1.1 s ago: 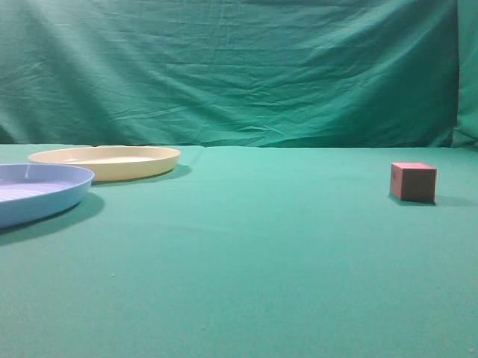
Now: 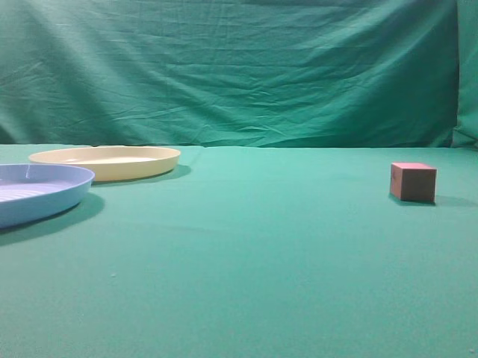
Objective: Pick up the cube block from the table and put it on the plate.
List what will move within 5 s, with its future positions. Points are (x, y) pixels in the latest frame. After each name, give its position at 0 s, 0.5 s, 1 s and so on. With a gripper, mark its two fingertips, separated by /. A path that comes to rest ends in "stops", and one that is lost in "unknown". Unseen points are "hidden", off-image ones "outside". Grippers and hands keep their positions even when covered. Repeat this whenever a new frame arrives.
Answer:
reddish-brown cube block: (413, 181) (413, 181) (413, 181) (413, 181) (402, 168) (356, 113) (300, 80) (215, 116) (131, 152) (117, 157) (117, 157)
robot's right gripper: outside outside outside (423, 129)/(458, 127) (385, 184)/(424, 180) (322, 93)/(338, 94) (127, 87)/(143, 87) (85, 131)/(130, 127) (172, 13)/(172, 13) outside outside

